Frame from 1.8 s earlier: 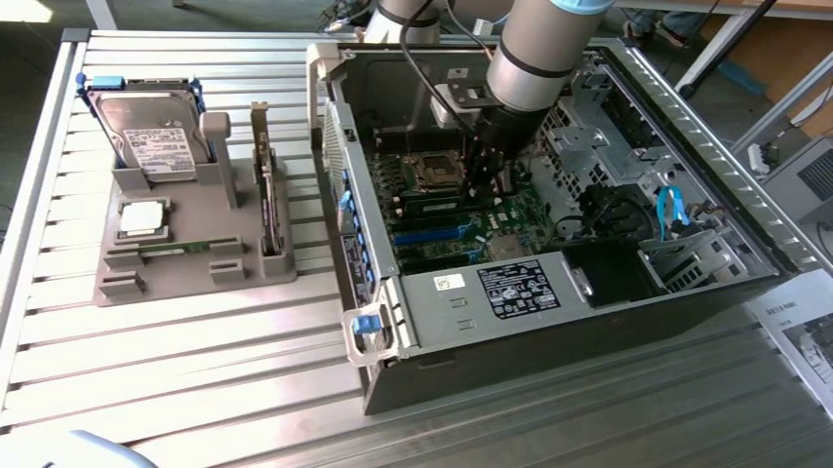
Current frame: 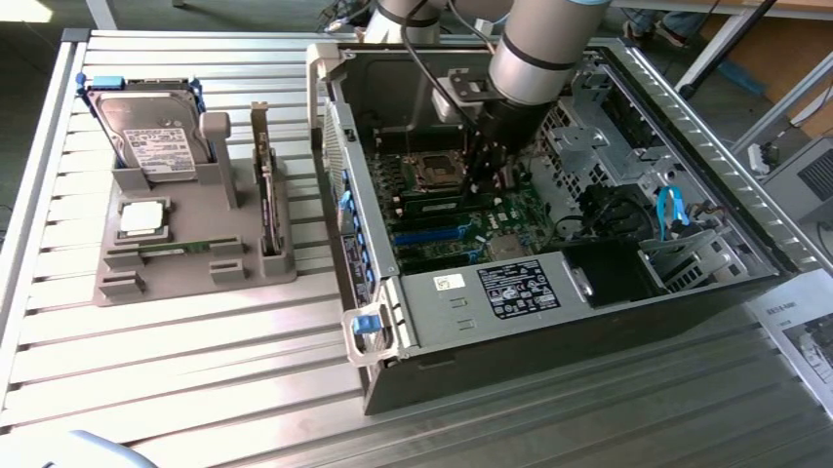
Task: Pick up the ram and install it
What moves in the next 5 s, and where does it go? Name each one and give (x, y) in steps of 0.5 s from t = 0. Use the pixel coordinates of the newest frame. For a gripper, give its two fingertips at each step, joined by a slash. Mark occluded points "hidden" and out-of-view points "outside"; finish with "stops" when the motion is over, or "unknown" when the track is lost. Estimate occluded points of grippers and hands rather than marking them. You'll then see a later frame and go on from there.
black robot gripper: (470, 198)/(467, 192) (472, 192)/(469, 187) (474, 185)/(472, 179) (478, 178)/(475, 173) (481, 173)/(478, 167) (484, 165)/(481, 160) (486, 159)/(484, 153) (489, 152)/(486, 147) (492, 145)/(489, 140) (495, 138)/(492, 133) (497, 131)/(495, 126)

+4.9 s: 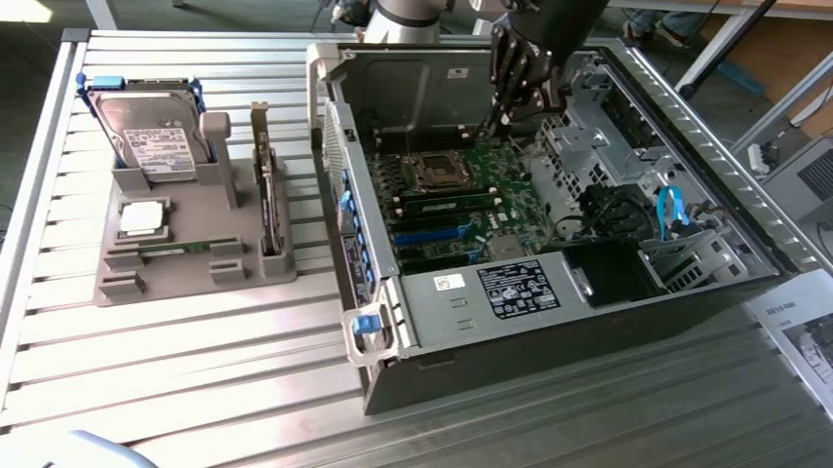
black robot gripper: (497, 133)/(495, 127) (499, 128)/(496, 123) (500, 126)/(497, 121) (500, 126)/(497, 121) (500, 126)/(497, 121) (500, 126)/(497, 121) (500, 126)/(497, 121) (502, 126)/(499, 121) (505, 126)/(502, 121) (510, 126)/(508, 121) (513, 126)/(511, 121)

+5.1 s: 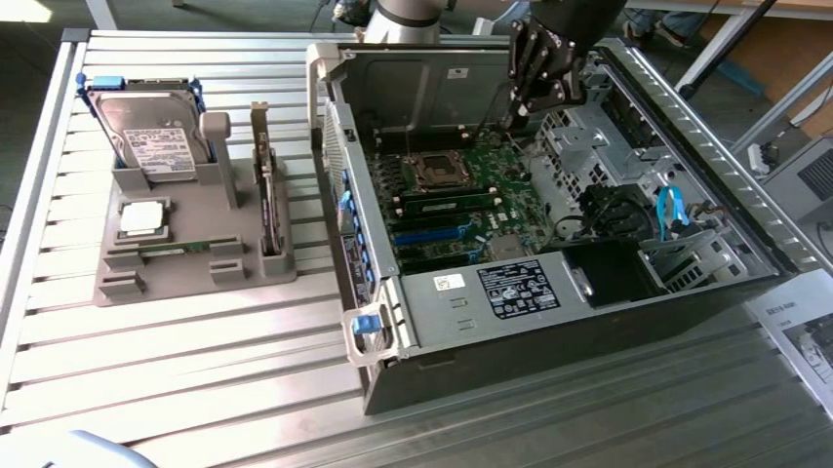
black robot gripper: (514, 126)/(512, 121) (516, 126)/(514, 121) (519, 126)/(516, 121) (521, 126)/(519, 121) (524, 126)/(521, 121) (527, 126)/(524, 121) (529, 126)/(527, 121) (531, 126)/(528, 121) (529, 131)/(527, 126) (527, 136)/(524, 131) (525, 142)/(522, 137)

